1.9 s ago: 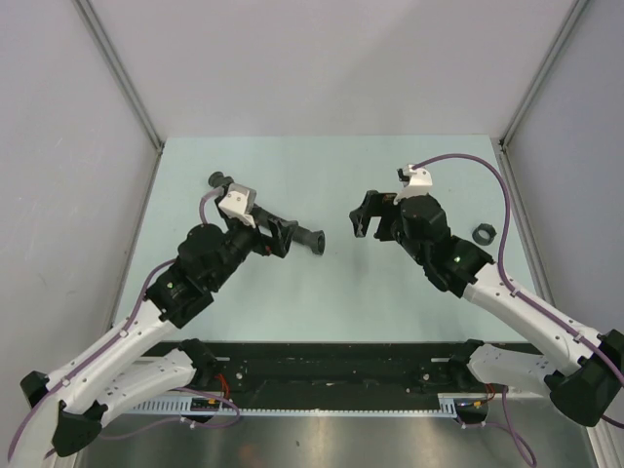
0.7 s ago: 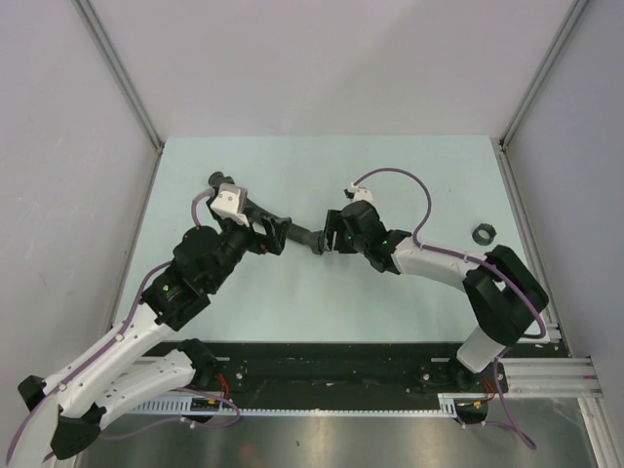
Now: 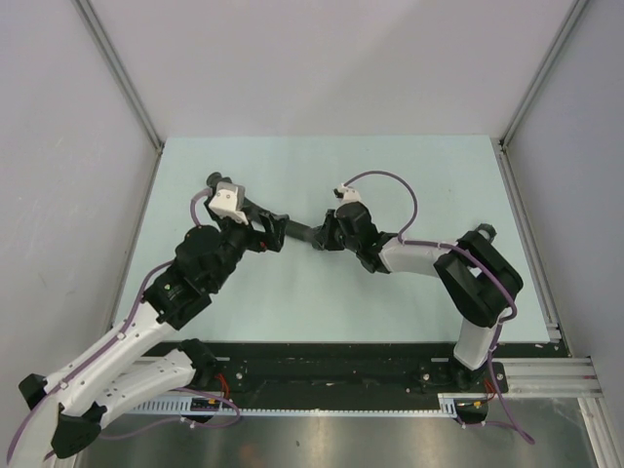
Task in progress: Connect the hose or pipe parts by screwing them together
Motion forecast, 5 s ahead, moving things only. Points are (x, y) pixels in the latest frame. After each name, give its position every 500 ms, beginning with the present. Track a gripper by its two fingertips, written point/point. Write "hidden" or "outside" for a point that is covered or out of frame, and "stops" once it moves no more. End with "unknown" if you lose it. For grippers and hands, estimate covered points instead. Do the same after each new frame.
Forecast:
dark grey corrugated hose: (265, 215) (258, 227) (255, 231) (256, 230) (256, 230) (257, 230) (260, 232) (256, 231) (258, 233) (259, 233) (271, 225)
robot's left gripper: (253, 207)/(287, 214) (254, 237)/(274, 223) (272, 272)/(290, 250) (286, 273)/(304, 250) (291, 267)/(308, 244) (298, 269)/(313, 246) (305, 264)/(317, 248) (294, 263)/(306, 246) (297, 264)/(309, 247) (297, 263)/(309, 247) (285, 238)/(314, 244)
robot's right gripper: (317, 236)/(318, 236) (305, 249)/(306, 249) (299, 265)/(309, 262) (325, 261)/(351, 255) (345, 261)/(372, 258) (346, 263)/(372, 260) (346, 263)/(372, 260) (328, 269)/(351, 263) (315, 263)/(333, 258) (304, 254)/(314, 250) (323, 241)/(323, 241)

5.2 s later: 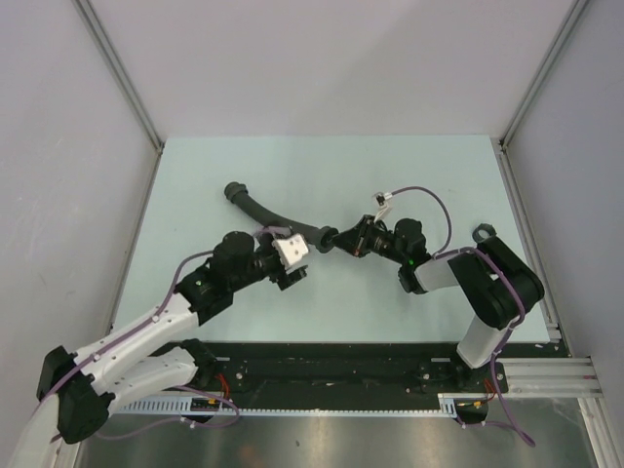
dark grey corrugated hose: (279, 219) (270, 239) (267, 242) (266, 243) (265, 243) (265, 243) (264, 244) (263, 244) (264, 244) (269, 247) (273, 250)
robot's left gripper: (291, 234)/(307, 264) (315, 230)/(316, 264) (319, 232)/(319, 262) (320, 234)/(320, 267) (320, 236)/(319, 269) (322, 238)/(322, 269) (323, 244)/(322, 268) (319, 239)/(321, 263) (322, 240)/(324, 264) (323, 239)/(325, 263) (329, 245)/(331, 270)
robot's right gripper: (329, 238)/(329, 238) (325, 249)/(326, 248) (324, 250)/(324, 250) (323, 254)/(324, 254) (323, 254)/(324, 254) (323, 254)/(323, 254) (323, 255)/(324, 254) (327, 247)/(329, 247) (342, 228)/(349, 228) (425, 177)/(454, 191) (476, 212)/(505, 228)

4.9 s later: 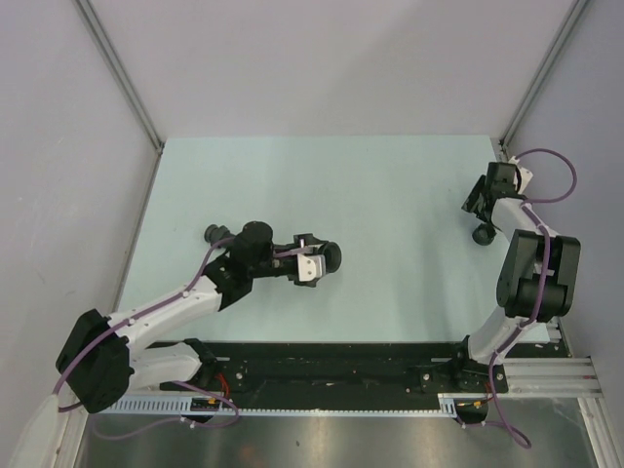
dark grey ring nut: (484, 234) (480, 234) (442, 233) (385, 235) (358, 236) (344, 248) stops
robot's right gripper: (475, 211)/(504, 227) (474, 223)/(498, 233) (448, 220)/(464, 225) (380, 222)/(392, 225) (356, 231)/(362, 226) (346, 248)/(351, 234) (339, 253)/(346, 235) stops

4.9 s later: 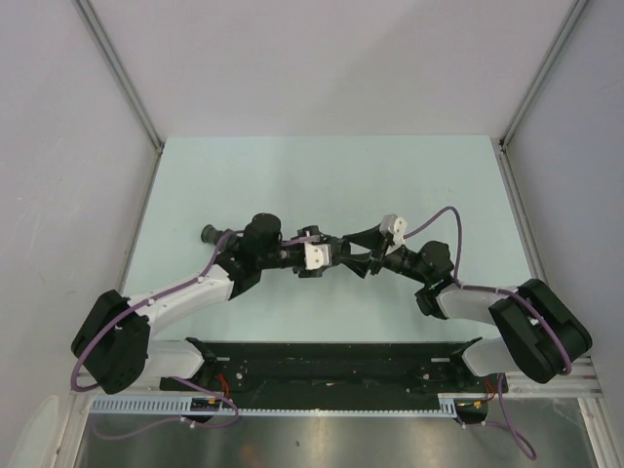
dark grey corrugated hose: (272, 247) (268, 245) (264, 244) (258, 243) (253, 246) (252, 248) (251, 249) (257, 251) (261, 252) (259, 247) (260, 245)
dark grey ring nut: (341, 250) (338, 248) (334, 246) (330, 241) (326, 240) (326, 241) (325, 243) (330, 251) (335, 258) (383, 281) (414, 285)
robot's left gripper: (332, 240)/(334, 264) (328, 239)/(331, 263) (324, 238)/(328, 261) (315, 234)/(321, 256) (311, 237)/(317, 258) (310, 238)/(317, 259) (309, 242)/(315, 262) (314, 243)/(320, 264) (319, 241)/(325, 263) (319, 232)/(325, 254) (318, 228)/(326, 249)
robot's right gripper: (335, 253)/(343, 237) (332, 251)/(339, 235) (328, 245)/(335, 235) (319, 238)/(327, 234) (317, 236)/(324, 240) (315, 236)/(324, 244) (314, 240)/(323, 249) (314, 240)/(326, 251) (318, 239)/(331, 249) (341, 235)/(354, 242) (390, 239)/(412, 250)

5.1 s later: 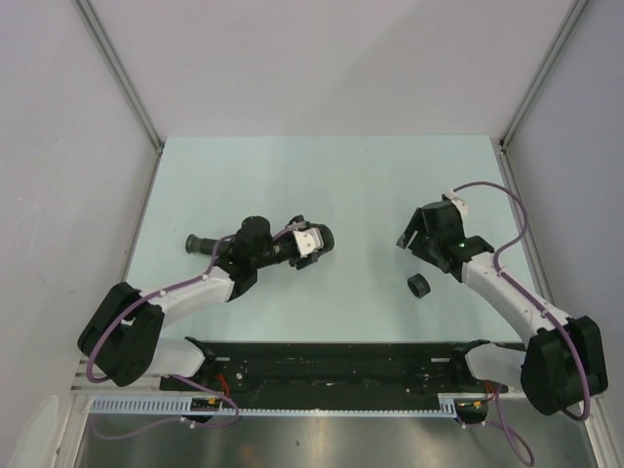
dark grey ring nut: (418, 286) (416, 285) (415, 285) (414, 285) (362, 271) (363, 277) (368, 281) (370, 282) (370, 282) (372, 279) (352, 238)
robot's right gripper: (400, 240)/(423, 252) (404, 262)/(430, 266) (400, 277)/(425, 274) (411, 280)/(422, 278) (360, 265)/(369, 266) (359, 267)/(373, 271) (362, 259)/(384, 257) (358, 274)/(381, 265) (361, 280)/(382, 273) (364, 279)/(383, 272) (349, 232)/(363, 216)

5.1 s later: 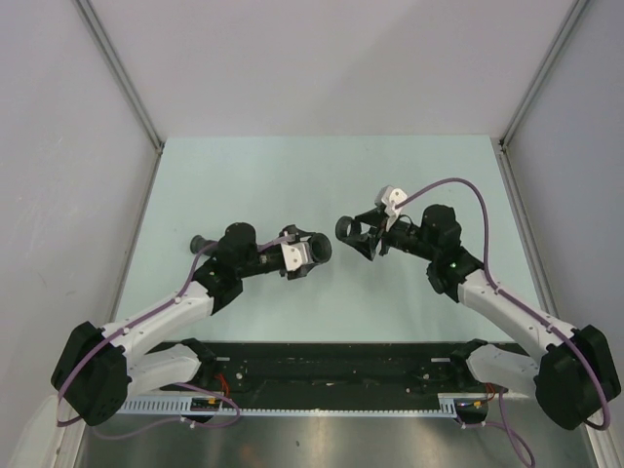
dark grey ring nut: (347, 228) (335, 245) (328, 250) (327, 251) (325, 252) (323, 253) (321, 254) (323, 256) stops
robot's left gripper: (317, 237)/(323, 261) (319, 239)/(324, 263) (318, 242)/(323, 265) (318, 244)/(322, 267) (316, 247)/(320, 270) (314, 247)/(318, 270) (312, 245)/(317, 268) (313, 249)/(318, 272) (316, 250)/(320, 273) (313, 251)/(317, 273) (308, 248)/(314, 270)
robot's right gripper: (345, 237)/(355, 218) (336, 256)/(337, 231) (326, 260)/(324, 235) (327, 265)/(324, 241) (325, 268)/(321, 244) (323, 267)/(320, 244) (320, 266)/(319, 242) (323, 270)/(321, 247) (325, 271)/(322, 248) (320, 271)/(320, 249) (314, 266)/(318, 246)

